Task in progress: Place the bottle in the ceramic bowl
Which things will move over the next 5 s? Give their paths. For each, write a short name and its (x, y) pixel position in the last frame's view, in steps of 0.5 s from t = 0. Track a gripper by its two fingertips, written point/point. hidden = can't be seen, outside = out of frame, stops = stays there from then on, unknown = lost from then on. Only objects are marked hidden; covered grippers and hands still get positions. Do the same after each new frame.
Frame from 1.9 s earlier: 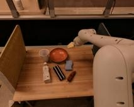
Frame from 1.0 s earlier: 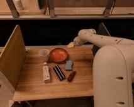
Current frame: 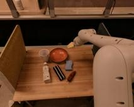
robot's right gripper: (68, 48)/(78, 44) (63, 49)/(73, 44) (58, 52)/(69, 47) (57, 53)/(67, 48) (51, 61)/(61, 55) (44, 67)/(54, 60) (44, 67)/(54, 60) (41, 70)/(51, 64) (39, 73)/(48, 67) (39, 73)/(48, 67) (39, 75)/(48, 69)

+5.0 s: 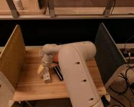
white-labeled plastic bottle: (46, 73) (45, 76) (45, 75) (42, 73) (40, 70) (49, 62) (57, 55) (60, 52) (62, 47) (61, 42) (59, 46)
robot's right gripper: (39, 75)/(48, 69) (41, 74)/(45, 71) (42, 72)/(42, 72) (39, 71)/(39, 71) (35, 67)/(35, 66) (42, 57)/(42, 57) (55, 52)/(56, 52) (56, 52)/(57, 52) (63, 43)/(63, 42) (57, 38)/(58, 38) (55, 43)/(55, 43)

